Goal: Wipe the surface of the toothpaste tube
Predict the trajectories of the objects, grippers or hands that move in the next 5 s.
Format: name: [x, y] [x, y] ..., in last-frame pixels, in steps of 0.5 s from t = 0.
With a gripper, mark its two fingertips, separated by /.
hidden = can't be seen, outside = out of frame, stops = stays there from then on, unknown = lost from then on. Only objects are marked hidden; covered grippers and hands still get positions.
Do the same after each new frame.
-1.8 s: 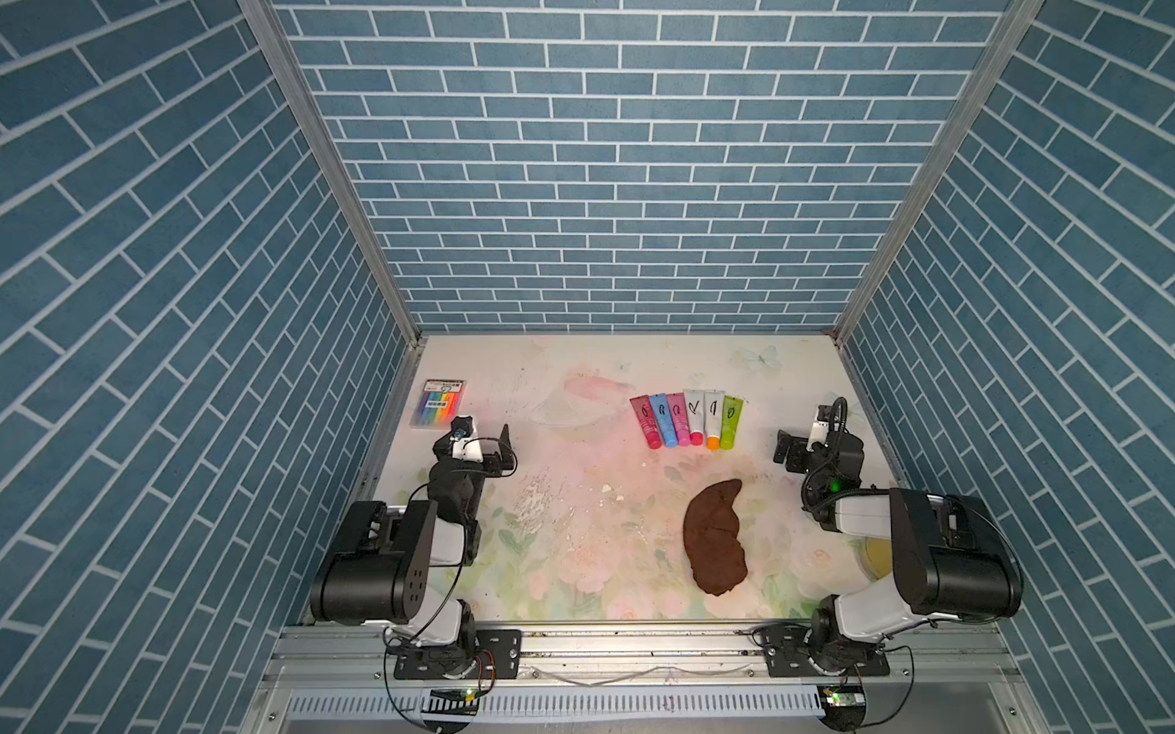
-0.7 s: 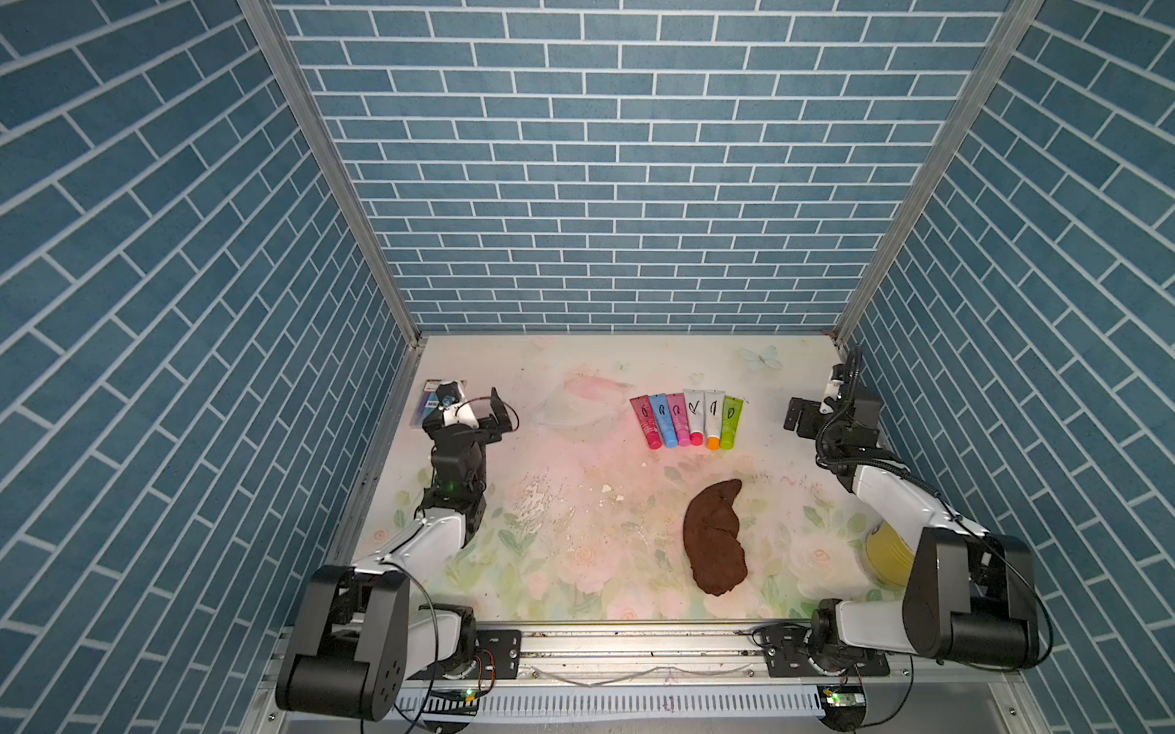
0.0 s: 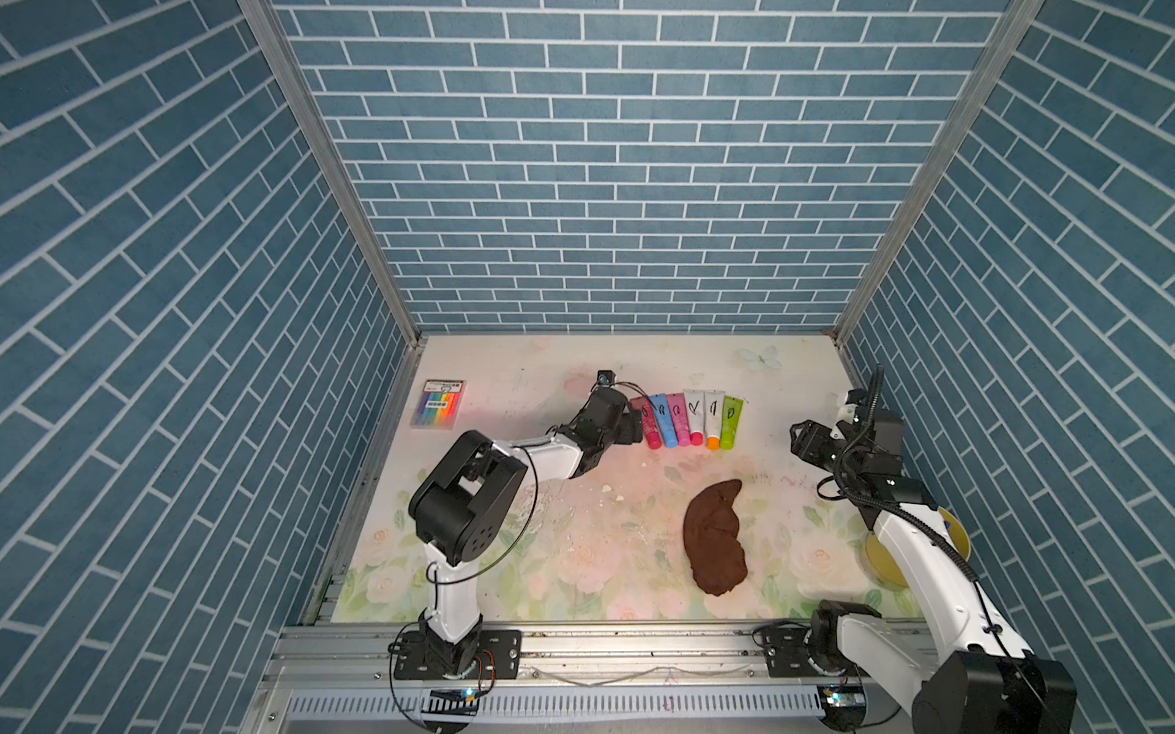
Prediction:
red toothpaste tube: [646, 420] [646, 420] hidden hidden hidden [632, 440] [629, 471] [626, 494] stops
brown cloth: [714, 538] [714, 538] [714, 538] [714, 538] [714, 538] [714, 538] [714, 538] [714, 538] [714, 538] [694, 497] [676, 490]
robot's left gripper: [604, 414]/[639, 415] [625, 409]/[658, 411] [632, 425]/[662, 429] [634, 430]/[661, 435] [625, 439]/[653, 444] [628, 446]/[641, 449] [608, 497]/[620, 502] [605, 514]/[623, 525] [595, 522]/[619, 535] [601, 521]/[616, 529] [610, 521]/[621, 528]
robot's right gripper: [792, 427]/[820, 439] [794, 431]/[825, 445] [797, 431]/[828, 445] [798, 431]/[828, 445] [799, 432]/[827, 444] [787, 434]/[809, 443] [732, 471]/[753, 475] [720, 538]/[740, 540] [721, 528]/[722, 528] [684, 475]/[685, 475] [642, 468]/[643, 468]

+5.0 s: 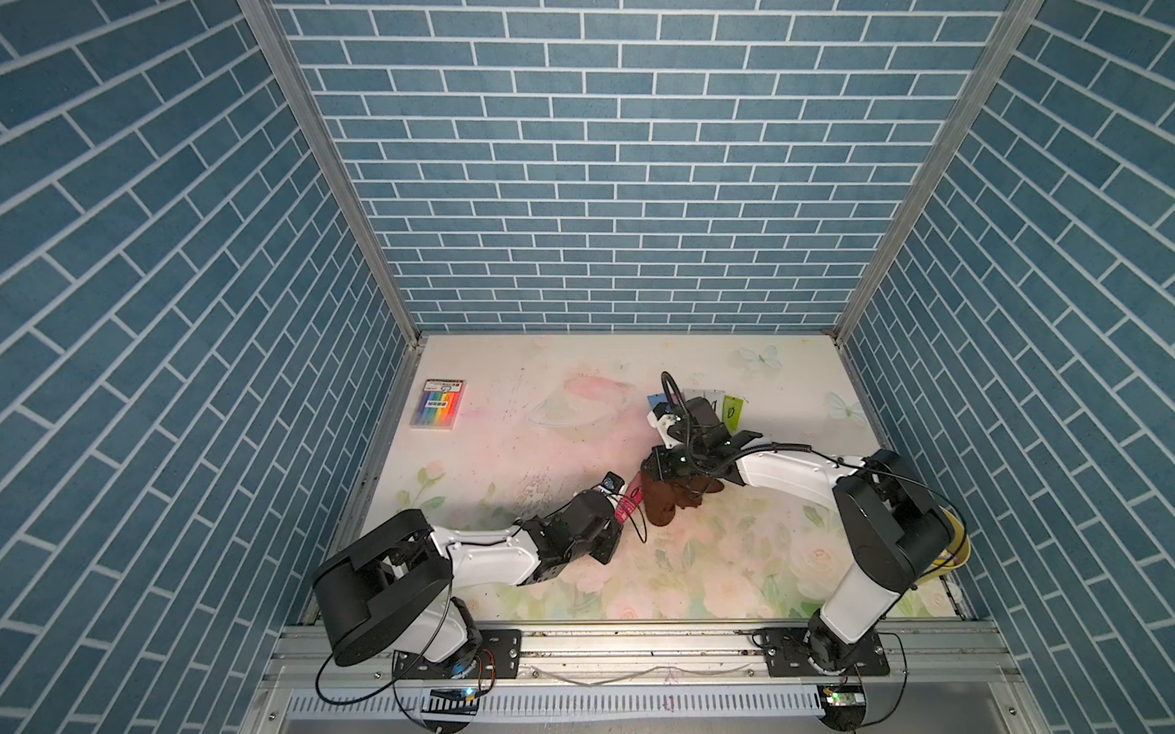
robot's right gripper: [642, 468]/[643, 468] [632, 480]/[633, 480] [622, 500]/[623, 500] [656, 479]/[657, 479] [635, 511]/[636, 511] [634, 506]/[634, 506] [634, 502]/[635, 501] [652, 490]/[653, 490] [639, 501]/[640, 500] [627, 502]/[628, 502] [659, 491]/[659, 491]

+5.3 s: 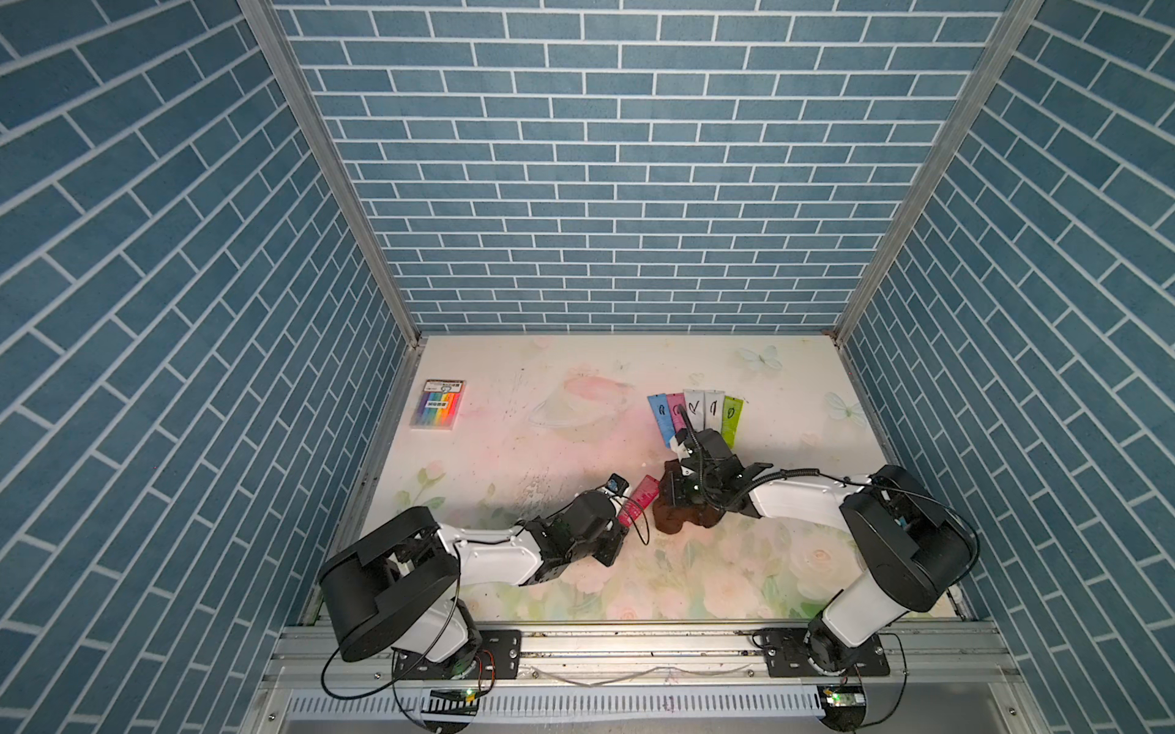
brown cloth: [687, 499] [670, 510] [670, 509] [675, 506] [679, 503] [674, 504] [670, 506] [681, 499] [671, 505] [680, 509] [718, 525]
robot's right gripper: [662, 491]/[663, 491] [639, 508]/[640, 508] [639, 497]/[640, 496] [640, 504]/[641, 503] [653, 491]/[654, 491] [639, 501]/[640, 501] [641, 500]/[641, 499] [659, 486]/[660, 486] [639, 502]/[639, 502] [643, 492]/[644, 492] [697, 509]/[698, 509]

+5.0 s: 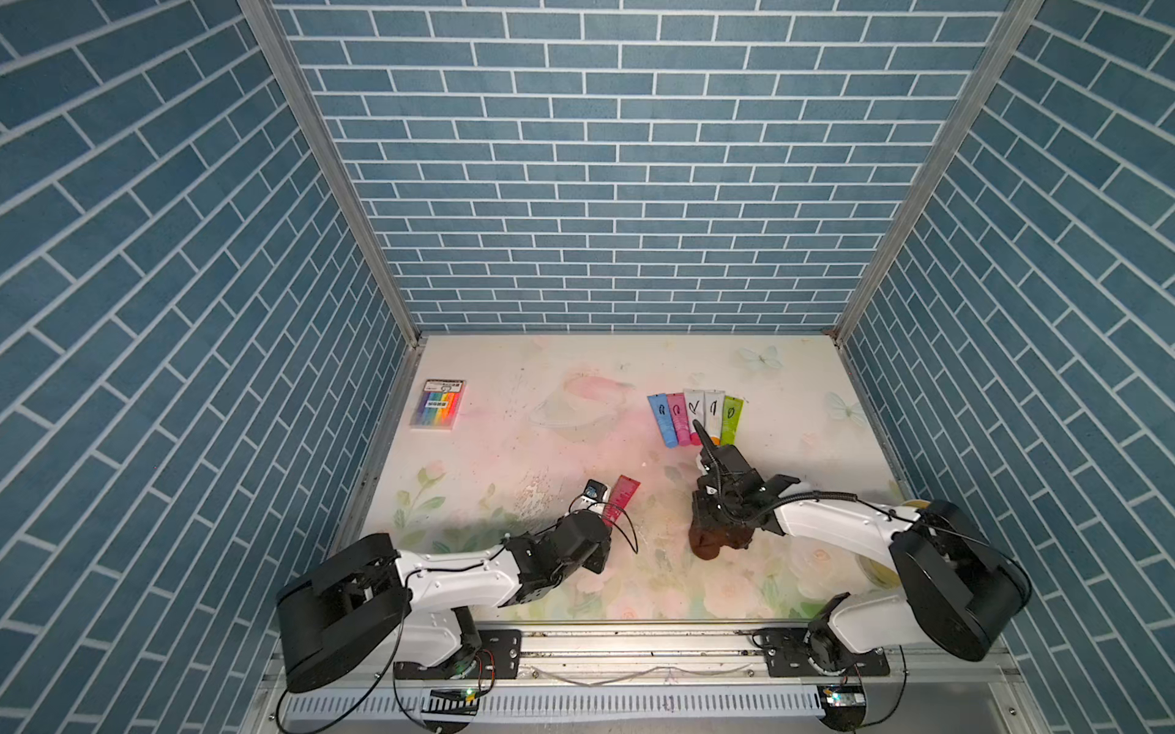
robot's left gripper: [597, 526]/[610, 531] [616, 527]/[643, 537] [613, 487]/[632, 489] [605, 503]/[622, 499] [606, 510]/[623, 505] [618, 500]/[625, 499] [601, 484]/[605, 484] [590, 483]/[594, 485] [609, 490]/[627, 498] [585, 484]/[616, 491] [579, 504]/[611, 509]
robot's right gripper: [697, 509]/[698, 509] [713, 521]/[714, 521] stops

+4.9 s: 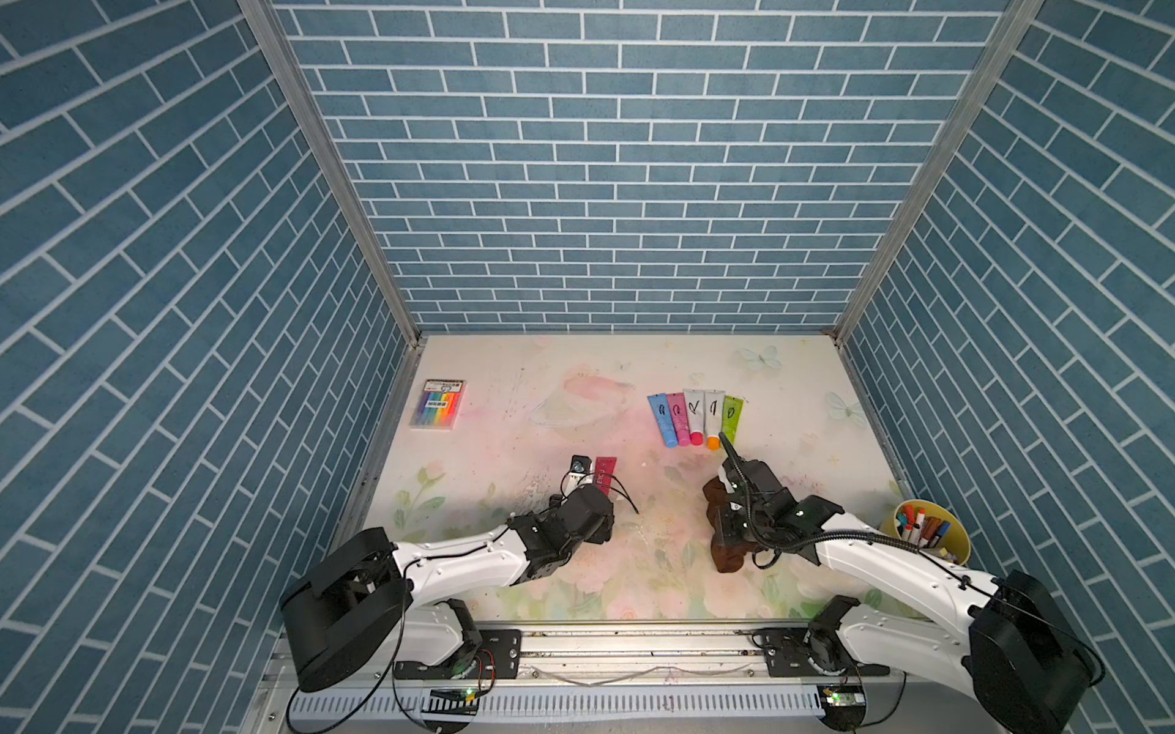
red toothpaste tube: [602, 488] [604, 487] [624, 494] [654, 506] [658, 510] [659, 510] [659, 510] hidden hidden [661, 510] hidden
brown cloth: [729, 527] [729, 527] [724, 524] [710, 521] [696, 519] [684, 521] [688, 517] [685, 518] [686, 519] [696, 516] [683, 521]
robot's left gripper: [576, 502]/[609, 506] [583, 515]/[605, 519] [604, 510]/[617, 515] [630, 530]/[640, 539] stops
robot's right gripper: [718, 522]/[719, 522] [717, 524]/[718, 524] [713, 520]/[714, 520] [682, 496]/[683, 496] [662, 501]/[663, 501] [639, 508]/[640, 508] [662, 494]/[662, 494] [654, 505]/[655, 505] [658, 503]/[658, 503] [674, 495]/[675, 495] [649, 511]/[649, 511]

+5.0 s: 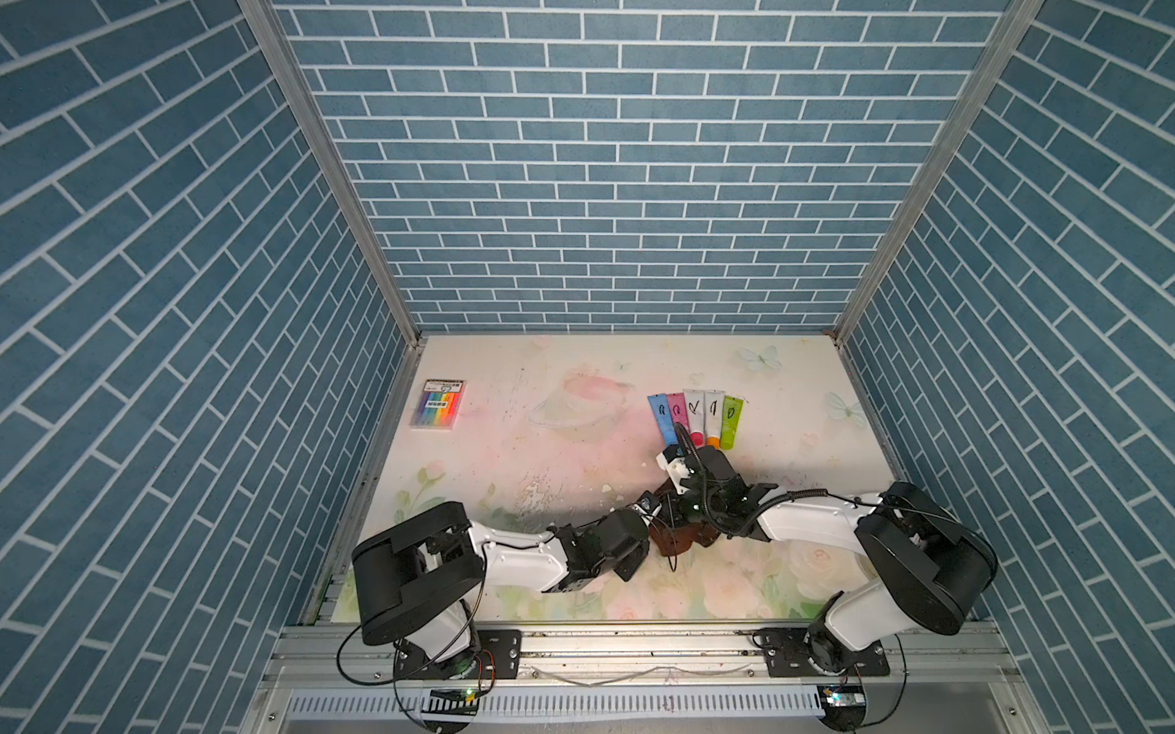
red toothpaste tube: hidden [661, 512] hidden [661, 512] [617, 475] [549, 417] hidden hidden hidden [516, 426] [516, 426]
brown cloth: [683, 521] [694, 516] [683, 521] [694, 517] [716, 527] stops
robot's left gripper: [634, 533]/[644, 543] [636, 532]/[646, 542] [634, 534]/[644, 543] [636, 532]/[646, 542] [599, 500]/[612, 505] [536, 439]/[550, 440] [506, 445]/[518, 447] [501, 444]/[526, 448] [523, 431]/[562, 433] [622, 412]/[663, 413] [646, 424]/[680, 426]
robot's right gripper: [649, 511]/[649, 511] [670, 499]/[671, 499] [646, 515]/[647, 515] [674, 505]/[675, 505] [702, 527]/[703, 527] [701, 530]/[701, 530] [694, 540]/[695, 540] [695, 536]/[695, 536] [699, 532]/[700, 532] stops

